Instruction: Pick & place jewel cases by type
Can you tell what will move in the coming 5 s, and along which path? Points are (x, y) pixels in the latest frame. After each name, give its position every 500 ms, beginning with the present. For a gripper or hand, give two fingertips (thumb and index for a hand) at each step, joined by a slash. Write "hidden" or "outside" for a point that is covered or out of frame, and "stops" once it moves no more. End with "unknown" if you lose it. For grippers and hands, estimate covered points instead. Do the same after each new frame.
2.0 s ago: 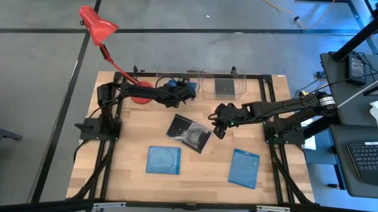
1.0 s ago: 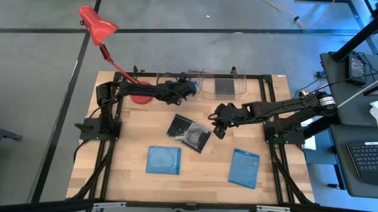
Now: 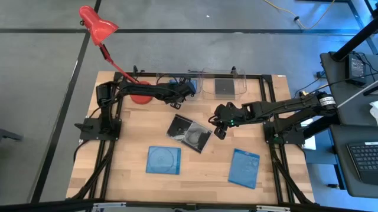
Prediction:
robot's left gripper: (184, 93)/(186, 88) (186, 91)/(189, 86) (196, 87)/(202, 87) (200, 110)/(204, 115) (200, 127)/(202, 133) (192, 143)/(193, 149) (185, 145)/(186, 151) (189, 146)/(191, 152) (189, 147)/(189, 153) (186, 153)/(186, 159) (186, 153)/(186, 158)
robot's right gripper: (212, 124)/(214, 120) (212, 124)/(214, 120) (212, 124)/(214, 120) (209, 123)/(211, 119) (209, 130)/(210, 127) (206, 129)/(206, 126) (201, 125)/(202, 122) (200, 126)/(203, 119) (198, 128)/(202, 120) (196, 129)/(199, 122) (197, 132)/(200, 125)

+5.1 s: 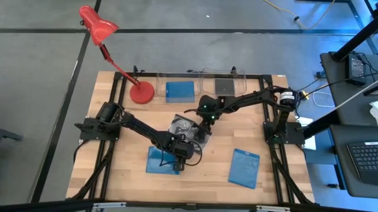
black CD jewel case: (197, 137) (198, 139) (199, 140) (199, 140) (199, 140) (199, 140) (200, 141) (199, 136) (203, 111) (222, 76) (224, 80)
robot's left gripper: (186, 152)/(186, 158) (186, 151)/(186, 157) (186, 150)/(187, 155) (187, 150)/(187, 155) (187, 150)/(187, 155) (185, 147)/(185, 153) (185, 143)/(185, 150) (182, 132)/(183, 139) (179, 127)/(180, 134) (177, 126)/(179, 132) (177, 124)/(179, 130)
robot's right gripper: (197, 133)/(200, 127) (199, 137)/(201, 131) (199, 138)/(201, 133) (200, 137)/(201, 134) (200, 136)/(200, 134) (200, 136)/(201, 134) (200, 136)/(200, 135) (200, 135)/(200, 134) (201, 105)/(201, 105) (228, 68)/(229, 68) (227, 73)/(229, 73)

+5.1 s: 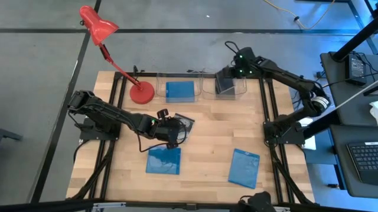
robot's right gripper: (226, 74)/(228, 74) (226, 76)/(227, 76) (226, 73)/(227, 72) (232, 69)/(233, 67) (230, 79)/(230, 77) (229, 84)/(229, 82) (226, 82)/(226, 80) (231, 87)/(231, 85) (229, 87)/(229, 85) (227, 88)/(226, 85) (226, 83)/(226, 79)

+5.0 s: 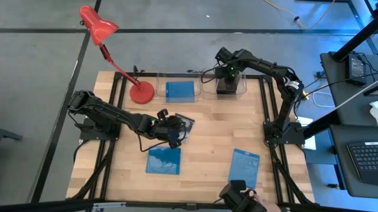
human hand: (245, 199)/(251, 193) (246, 203)/(253, 198) (249, 207)/(255, 203) (249, 203)/(256, 197) (247, 200)/(254, 194) (245, 196)/(252, 187) (243, 194)/(251, 186) (245, 193)/(255, 185) outside outside outside
robot's left gripper: (179, 124)/(181, 130) (179, 124)/(181, 130) (179, 124)/(181, 130) (179, 124)/(181, 130) (180, 124)/(182, 130) (180, 124)/(183, 130) (180, 124)/(183, 130) (180, 124)/(183, 130) (180, 125)/(183, 130) (180, 125)/(183, 130) (175, 134)/(178, 139)
robot's right gripper: (226, 83)/(226, 79) (228, 88)/(227, 85) (230, 92)/(229, 90) (231, 87)/(231, 85) (230, 87)/(230, 82) (229, 86)/(229, 75) (226, 84)/(226, 74) (227, 81)/(229, 71) (228, 79)/(231, 68) (212, 94)/(214, 83) (207, 121)/(205, 108)

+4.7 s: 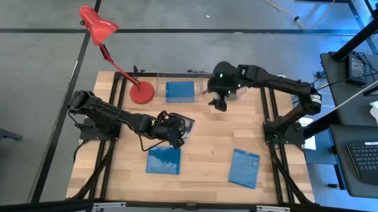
robot's left gripper: (180, 125)/(183, 131) (167, 139)/(169, 143) (158, 146)/(160, 150) (158, 143)/(163, 150) (150, 154)/(155, 162) (140, 166)/(145, 173) (144, 167)/(151, 170) (148, 164)/(155, 165) (150, 164)/(157, 165) (154, 166)/(161, 166) (153, 167)/(161, 167)
robot's right gripper: (208, 105)/(209, 93) (207, 127)/(205, 114) (199, 137)/(196, 124) (194, 146)/(193, 133) (192, 154)/(194, 143) (188, 157)/(192, 148) (188, 166)/(192, 158) (182, 168)/(188, 161) (180, 163)/(187, 158) (180, 163)/(187, 158) (177, 163)/(182, 158)

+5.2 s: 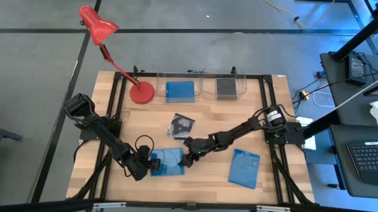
blue plastic disc case: (167, 162) (167, 165) (167, 167) (165, 168) (164, 169) (165, 168) (166, 166) stops
robot's right gripper: (177, 165)/(183, 160) (178, 170)/(182, 164) (180, 174)/(181, 165) (181, 179)/(177, 167) (182, 180)/(175, 167) (181, 178)/(173, 168) (180, 175)/(173, 168) (177, 173)/(172, 165) (176, 170)/(172, 161) stops

